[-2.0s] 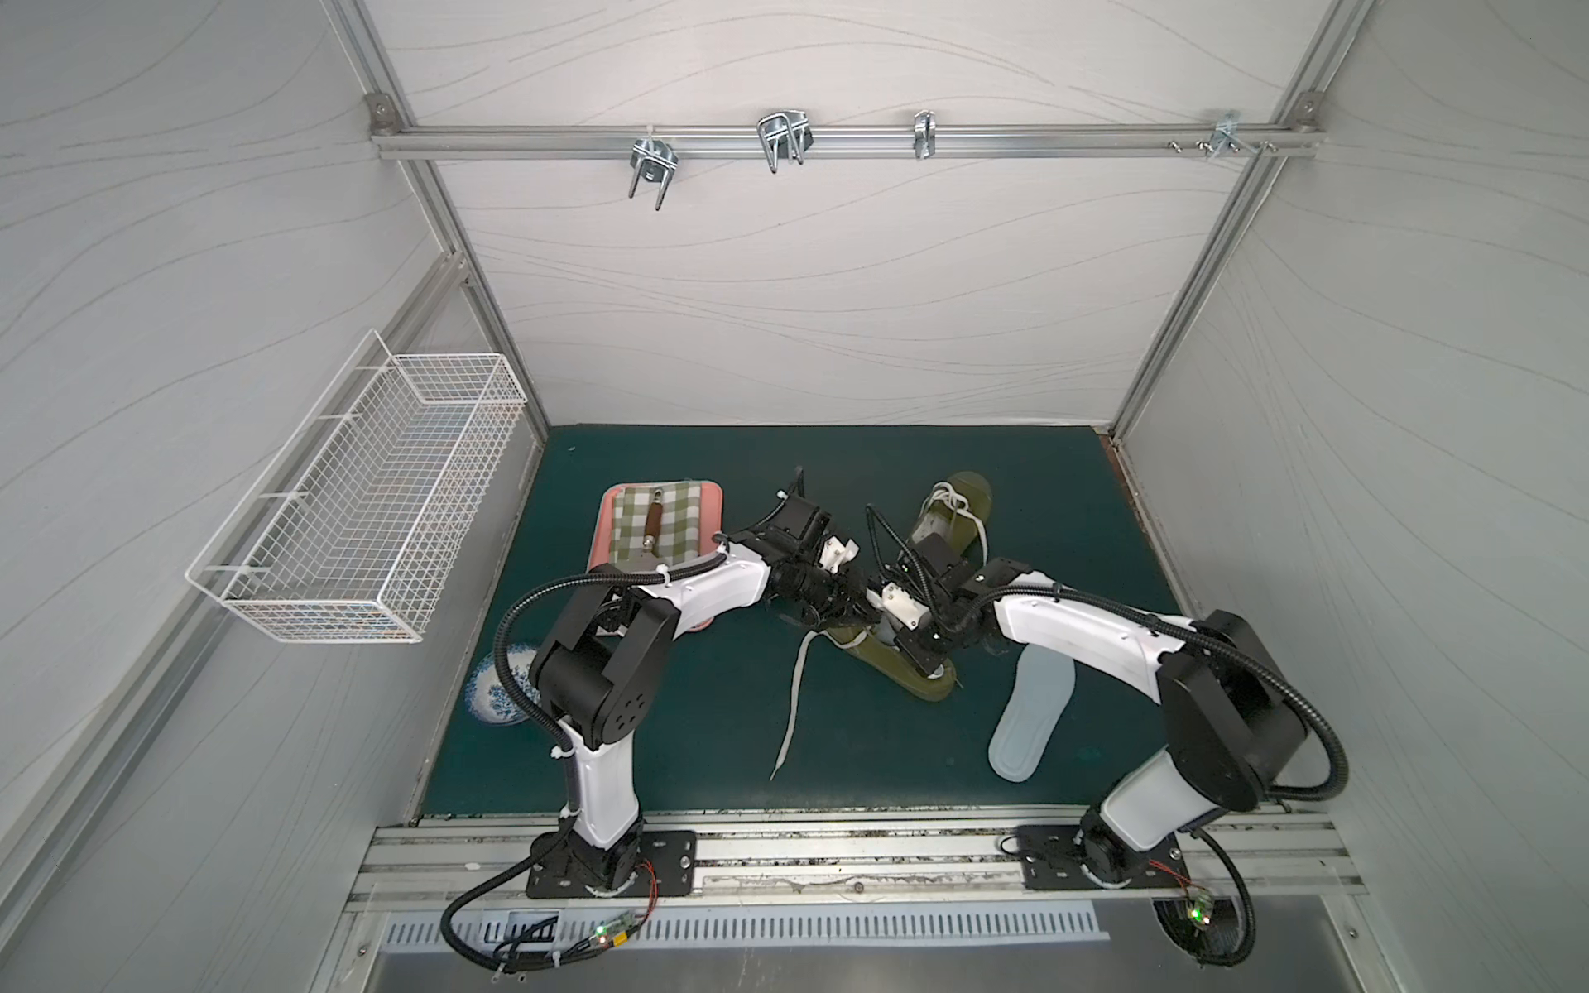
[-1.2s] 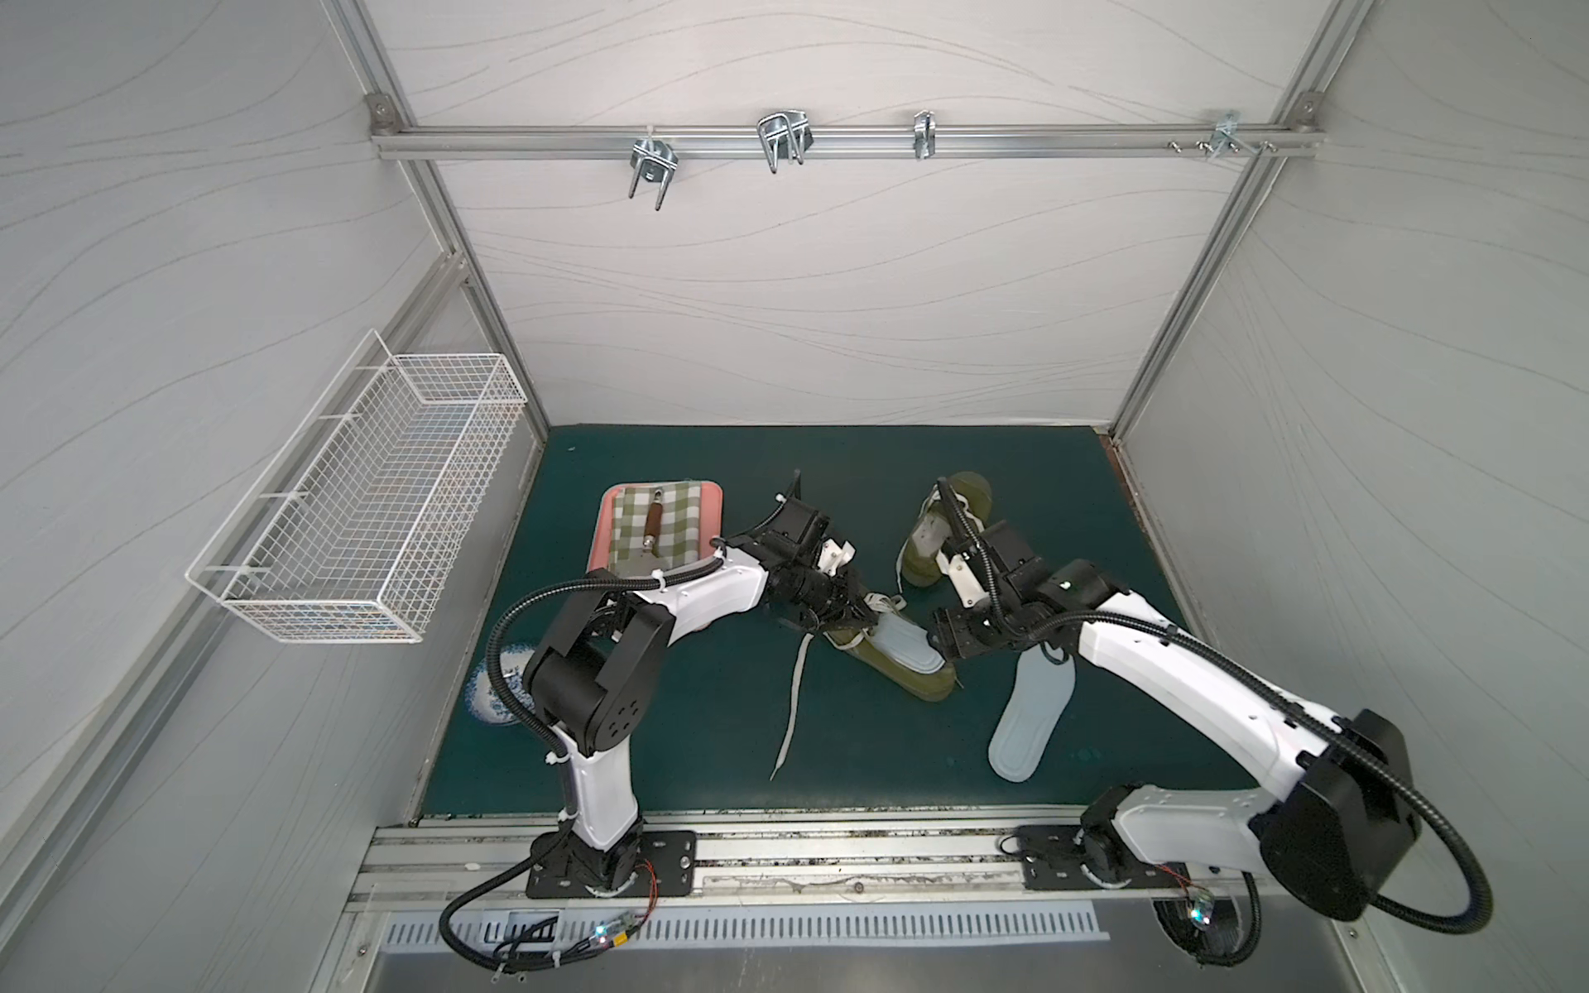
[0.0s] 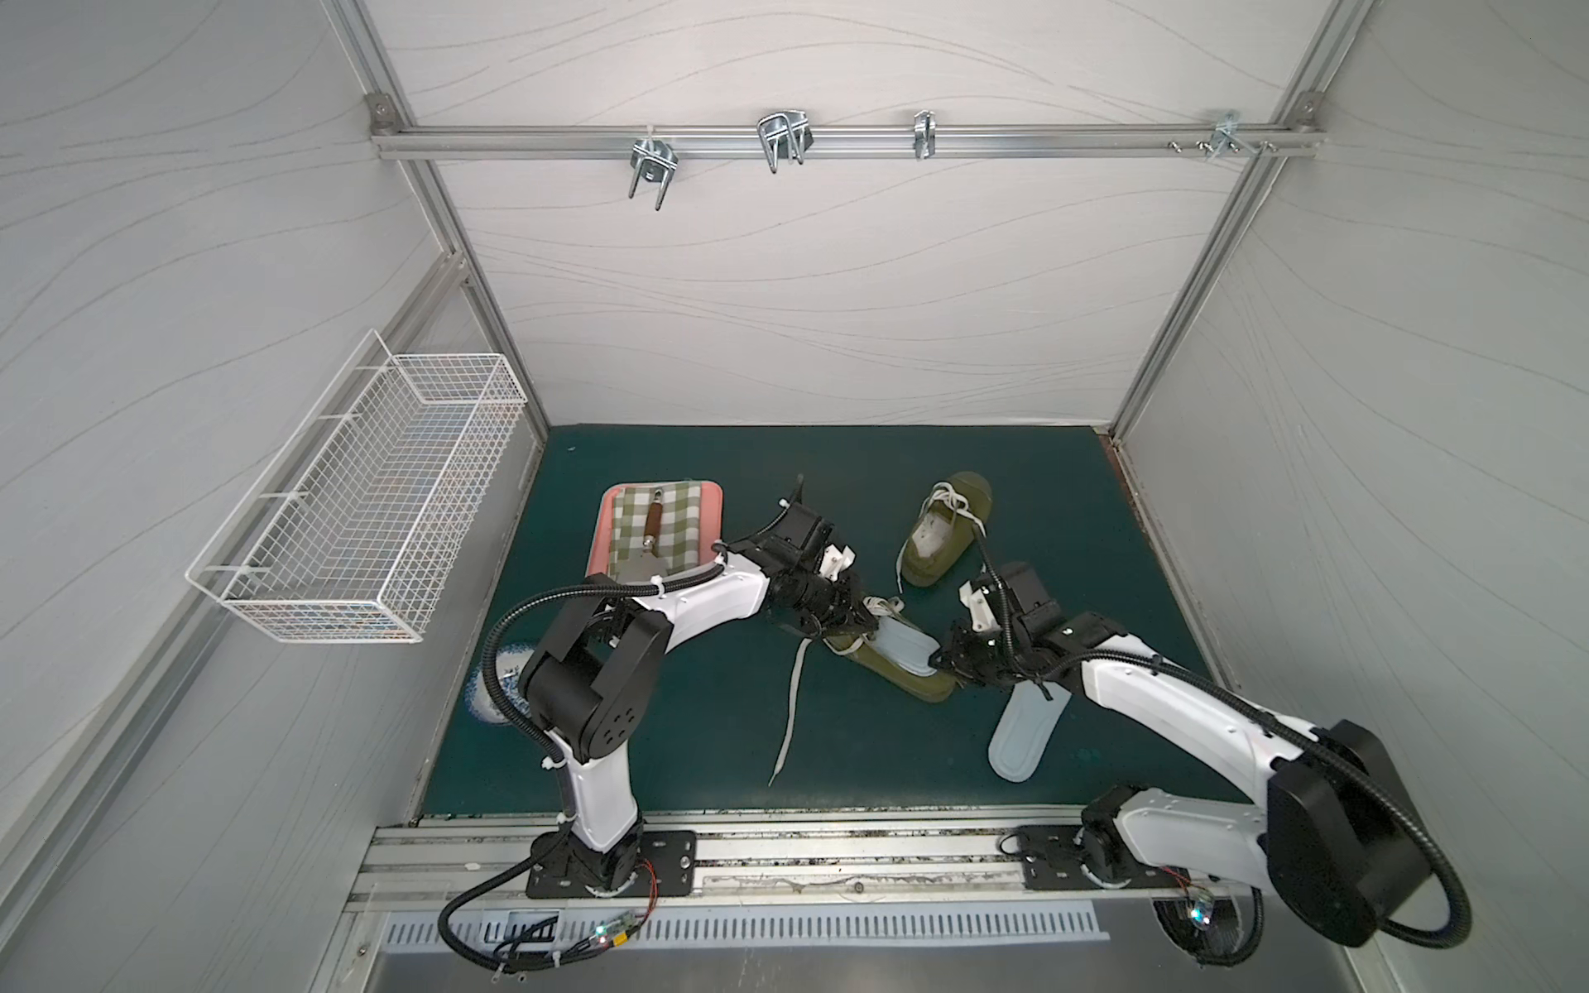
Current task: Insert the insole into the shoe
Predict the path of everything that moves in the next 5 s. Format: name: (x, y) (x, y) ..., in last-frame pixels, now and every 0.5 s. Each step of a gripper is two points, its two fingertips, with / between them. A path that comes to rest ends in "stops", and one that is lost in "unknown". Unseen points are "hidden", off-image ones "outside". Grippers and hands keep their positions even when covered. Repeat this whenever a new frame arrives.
right gripper: (929, 663)/(931, 655) (919, 660)/(921, 653) (906, 653)/(909, 645) (900, 661)/(902, 653) (896, 672)/(899, 665) (906, 668)/(911, 663) (901, 678)/(906, 673) (900, 664)/(906, 659) (899, 649)/(906, 646) (901, 636)/(909, 633) (916, 636)/(924, 633)

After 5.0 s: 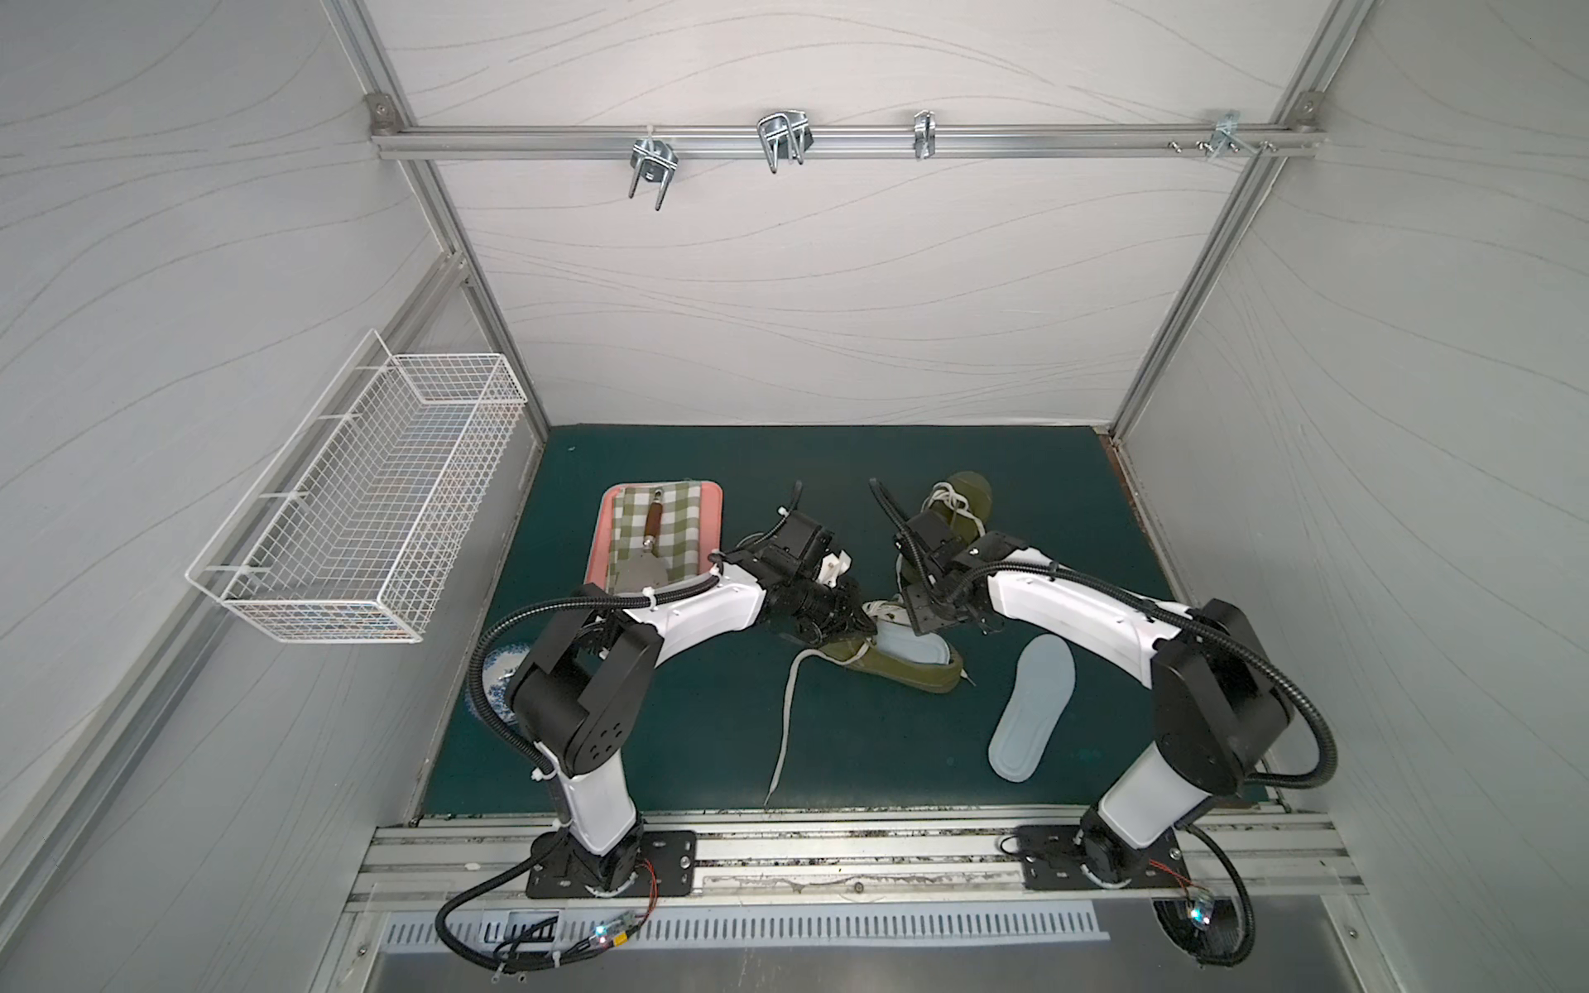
right gripper: (916, 636)/(924, 633) (929, 643)/(936, 640) (940, 636)/(947, 634) (946, 644)/(953, 642) (942, 661)/(949, 659) (914, 675)/(921, 671) (919, 674)/(926, 670) (924, 672)/(931, 670) (919, 683)/(926, 680) stops

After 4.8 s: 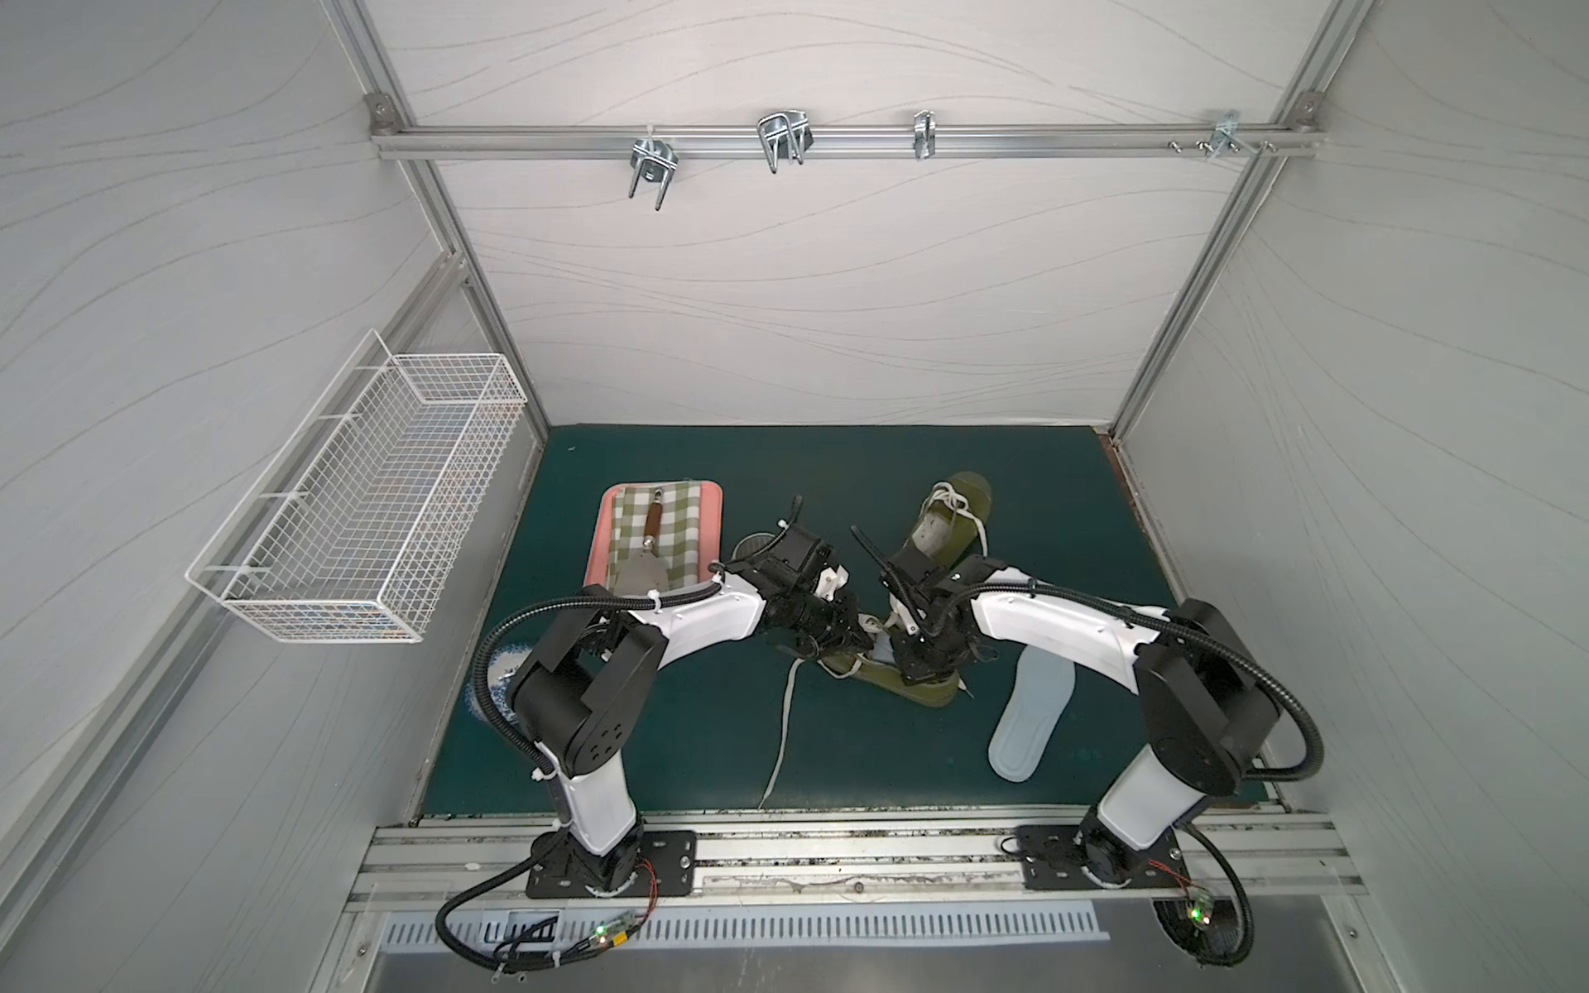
left gripper: (864, 648)/(871, 640) (864, 648)/(871, 640) (864, 649)/(871, 641) (864, 650)/(871, 643) (864, 650)/(871, 643) (862, 650)/(869, 643) (862, 650)/(869, 643) (862, 650)/(869, 643) (862, 648)/(869, 640) (856, 631)/(865, 625) (850, 615)/(861, 610)
right gripper: (904, 680)/(911, 678) (913, 685)/(920, 681) (920, 689)/(927, 684) (918, 684)/(926, 680) (911, 673)/(919, 670) (896, 673)/(904, 670) (889, 678)/(896, 675) (886, 673)/(894, 670) (896, 665)/(904, 663) (927, 645)/(931, 637) (953, 628)/(956, 615)

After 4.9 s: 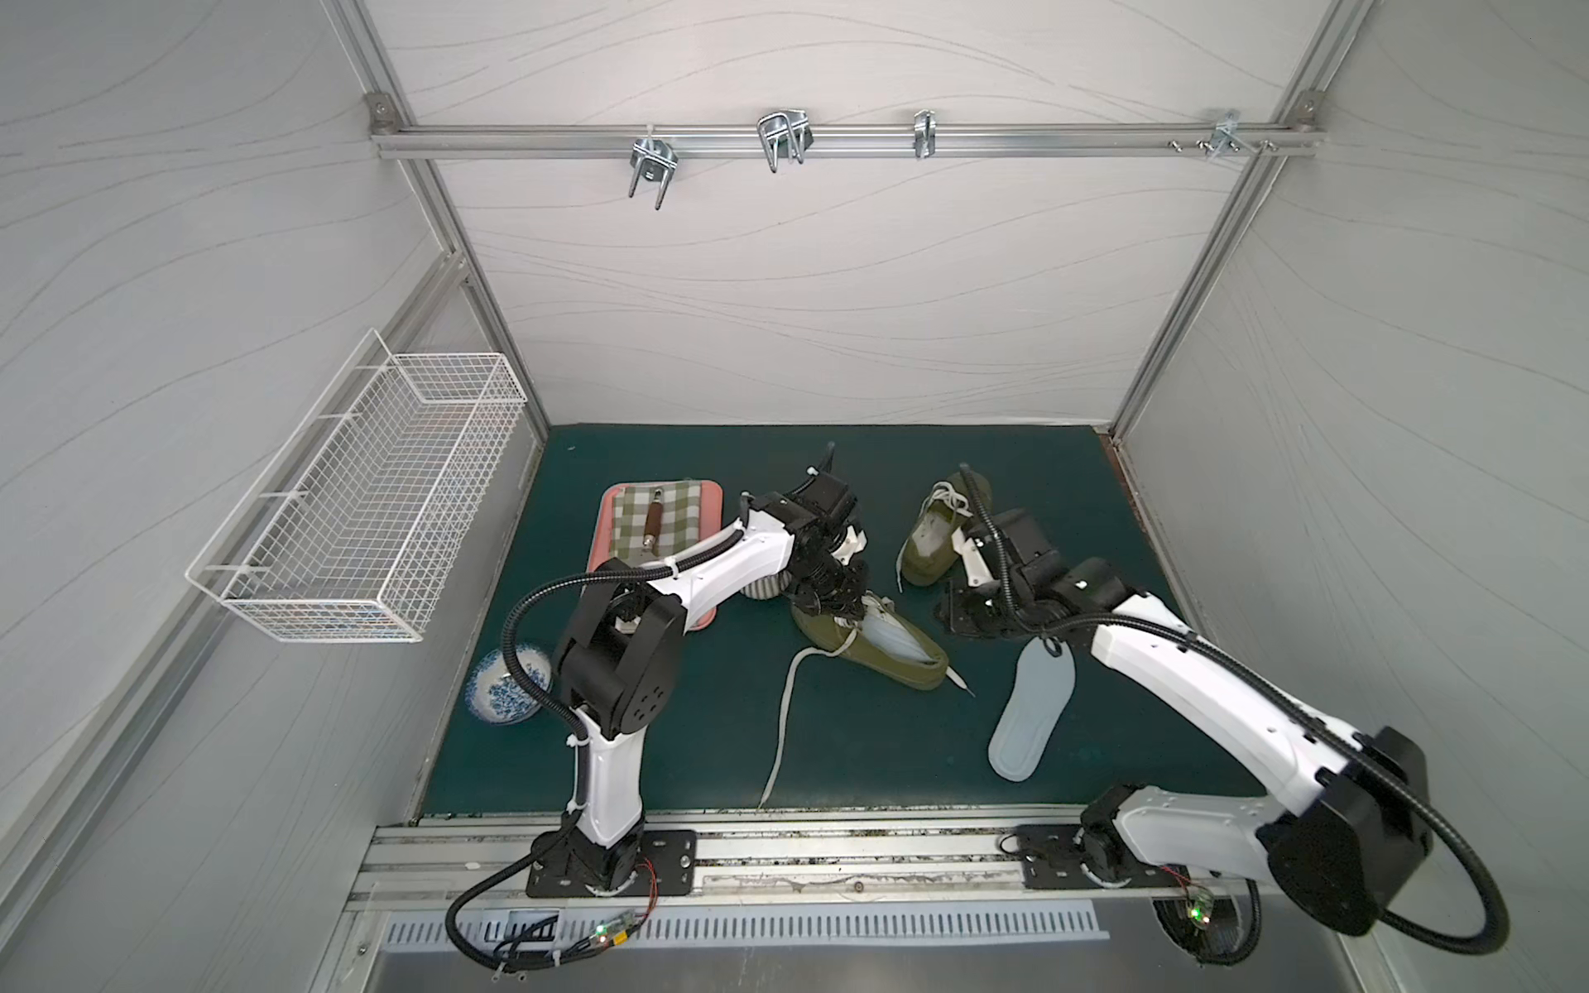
olive green shoe: (871, 640) (865, 627) (859, 614) (849, 598) (826, 570) (823, 541) stops
light blue insole: (876, 633) (869, 620) (862, 606) (851, 590) (826, 564) (821, 537) stops
left gripper: (852, 618)/(862, 613) (846, 602)/(856, 597) (841, 586)/(851, 581) (833, 567)/(843, 562) (818, 535)/(828, 530) (809, 516)/(826, 511) (804, 511)/(823, 499) (804, 511)/(817, 490) (803, 522)/(812, 494) (809, 548)/(815, 518) (823, 568)/(827, 538)
right gripper: (951, 628)/(953, 616) (963, 627)/(965, 614) (976, 626)/(976, 612) (986, 626)/(986, 611) (993, 629)/(993, 613) (1024, 644)/(1024, 624) (1034, 660)/(1033, 640) (1046, 679)/(1042, 659) (1049, 695)/(1046, 678) (1041, 700)/(1041, 689) (1034, 683)/(1034, 675)

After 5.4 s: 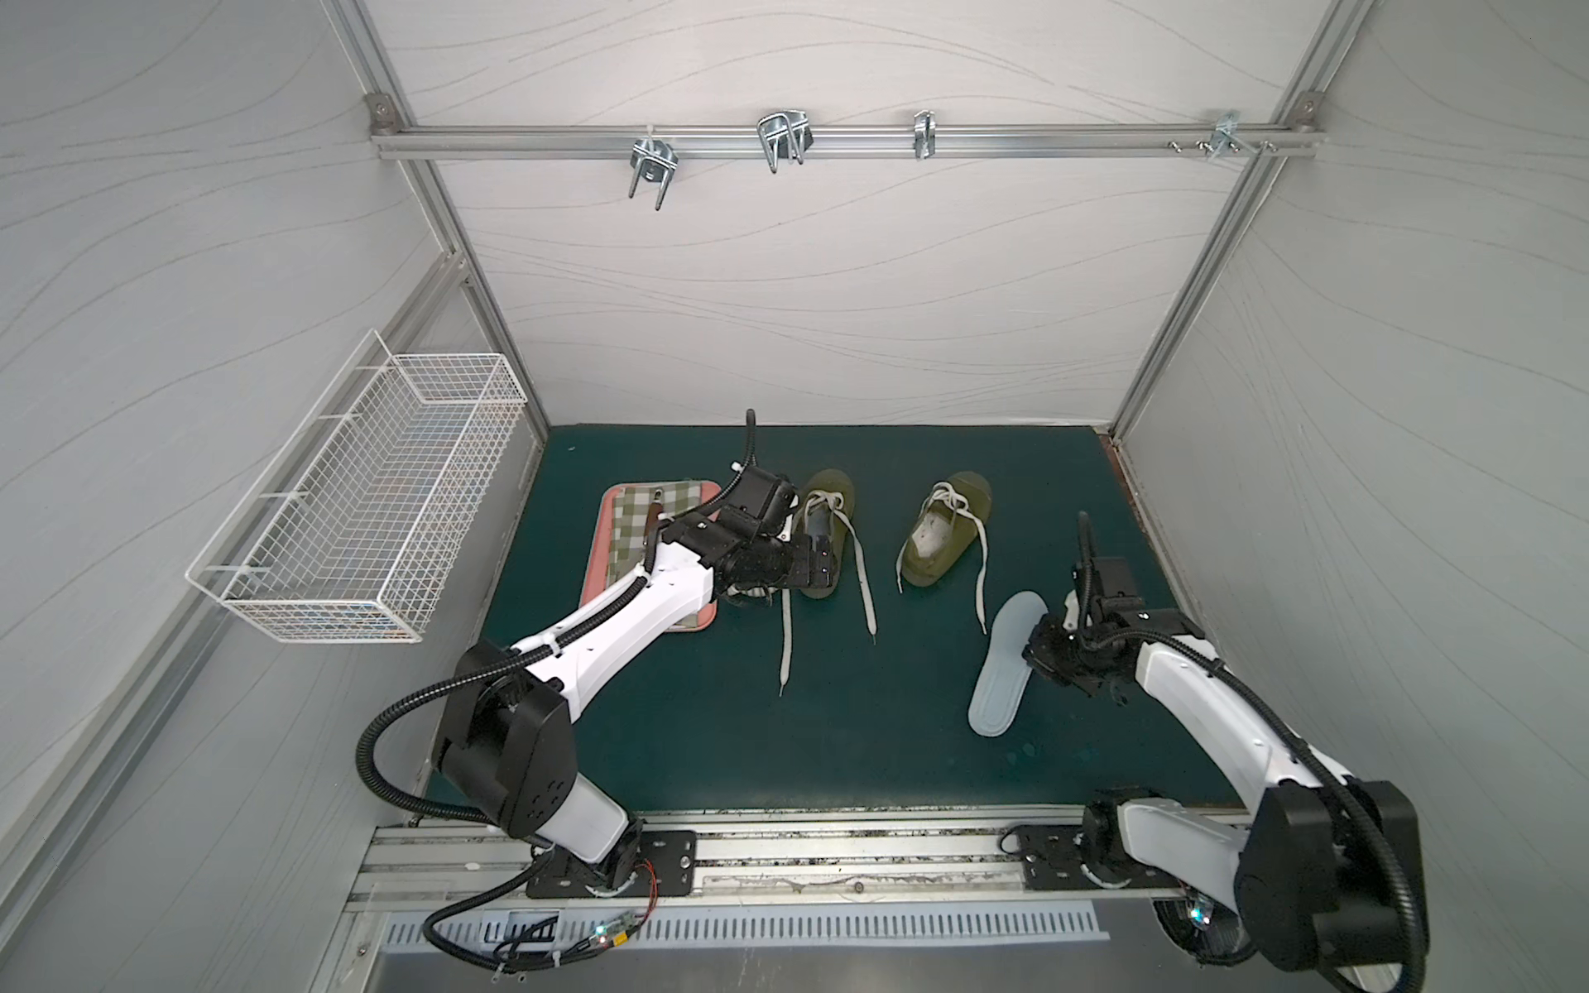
light blue insole: (1008, 663) (976, 611) (919, 599) (879, 600) (861, 611) (840, 619) (822, 624) (817, 624) (822, 619) (820, 621) (838, 610)
left gripper: (829, 581)/(832, 551) (834, 581)/(837, 551) (838, 577)/(839, 547) (849, 568)/(848, 552) (833, 568)/(833, 561) (809, 579)/(809, 571) (791, 584)/(791, 577) (784, 586)/(784, 578) stops
right gripper: (1025, 658)/(1025, 650) (998, 613)/(998, 606) (939, 594)/(939, 586) (898, 589)/(898, 581) (878, 599)/(879, 587) (857, 629)/(854, 607) (834, 658)/(823, 635) (822, 658)/(808, 635) (824, 661)/(810, 637) (827, 650)/(817, 633) (844, 633)/(837, 622)

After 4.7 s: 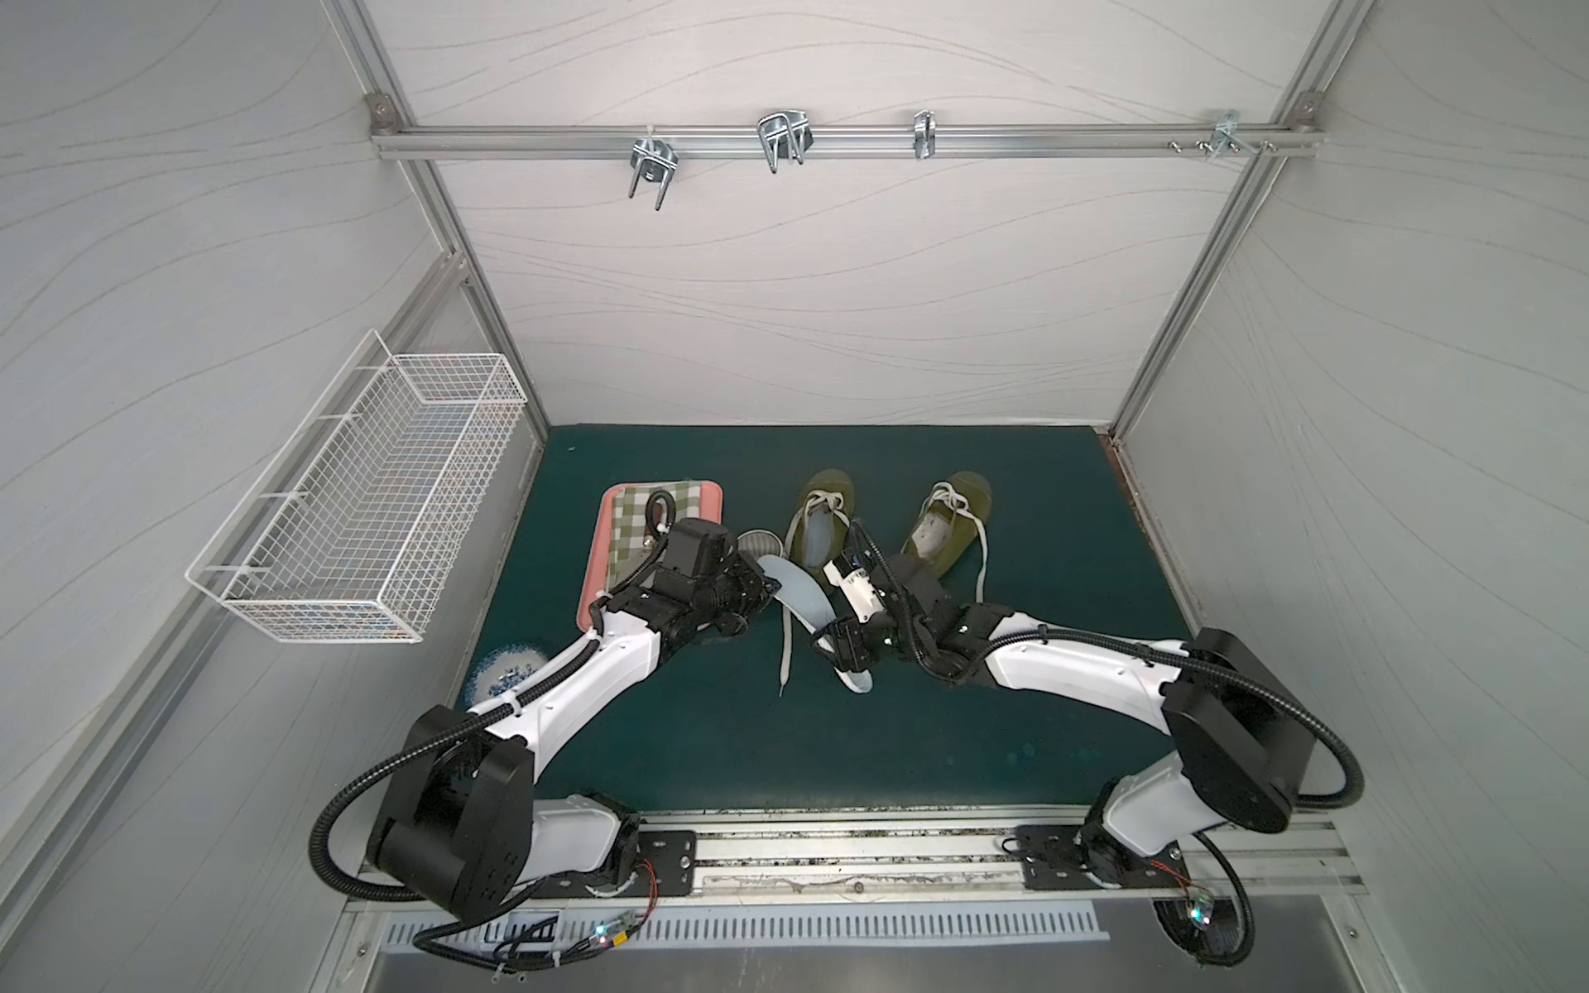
light blue insole: (819, 621) (855, 600) (936, 575) (1004, 578) (1027, 583) stops
olive green shoe: (944, 529) (944, 529) (944, 529) (944, 529) (944, 529) (944, 529) (942, 540) (941, 563) (935, 581) stops
left gripper: (777, 591)/(777, 578) (781, 578)/(783, 558) (810, 559)/(813, 535) (882, 548)/(890, 526) (917, 538)/(932, 520) (920, 534)/(933, 522) (919, 545)/(927, 538) (923, 577)/(930, 569) (928, 600)/(935, 593) stops
right gripper: (827, 643)/(819, 631) (858, 624)/(853, 614) (935, 598)/(930, 588) (998, 598)/(993, 588) (1019, 605)/(1014, 595) stops

